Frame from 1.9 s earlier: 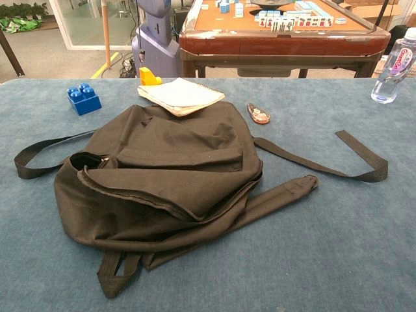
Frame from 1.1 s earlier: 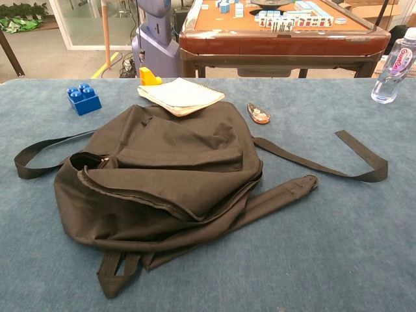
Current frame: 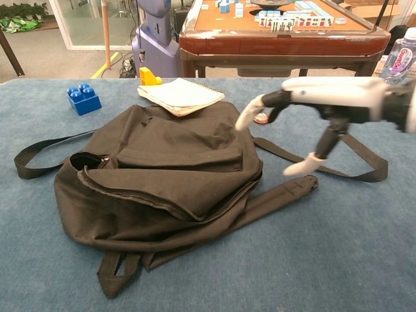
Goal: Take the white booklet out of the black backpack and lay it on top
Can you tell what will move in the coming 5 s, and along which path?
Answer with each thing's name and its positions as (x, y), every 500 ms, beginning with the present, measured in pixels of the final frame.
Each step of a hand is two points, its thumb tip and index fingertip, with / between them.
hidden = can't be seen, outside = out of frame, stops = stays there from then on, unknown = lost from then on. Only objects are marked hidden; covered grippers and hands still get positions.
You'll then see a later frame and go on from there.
black backpack: (159, 181) (159, 181) (159, 181) (159, 180) (158, 174) (158, 166) (158, 166) (159, 166) (160, 166) stops
left robot hand: outside outside outside outside outside (51, 129)/(81, 84) (99, 163)/(130, 125) (135, 193)/(167, 157) (140, 206)/(176, 164) (147, 210)/(182, 164) (154, 202)/(181, 159)
right robot hand: (285, 172)/(238, 129) (238, 187)/(190, 143) (204, 198)/(163, 161) (189, 182)/(174, 162) (187, 131)/(183, 105) (198, 103)/(197, 75) (201, 103)/(200, 76) (204, 106)/(203, 80) (208, 110)/(209, 83) (212, 113)/(213, 86) (214, 113)/(215, 85)

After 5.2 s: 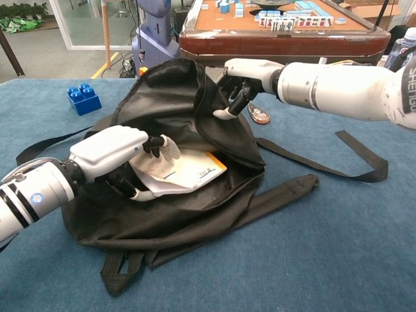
white booklet with yellow stripe: (171, 163) (173, 152) (166, 137) (151, 96) (106, 43) (68, 35) (75, 65) (96, 120) (102, 146) stops
black backpack: (162, 165) (163, 163) (164, 161) (164, 160) (162, 167) (162, 177) stops
left robot hand: (156, 196)/(178, 157) (160, 162)/(167, 149) (154, 135)/(159, 115) (124, 76)/(124, 52) (56, 12)/(58, 0) (30, 1)/(39, 0) (62, 34)/(68, 24) (107, 114)/(116, 84) (107, 142)/(125, 95) outside outside
right robot hand: (214, 114)/(215, 85) (217, 107)/(219, 79) (221, 102)/(224, 74) (227, 107)/(230, 78) (229, 127)/(227, 97) (235, 142)/(209, 104) (264, 125)/(220, 74) (315, 92)/(273, 38) (366, 84)/(329, 31) outside outside

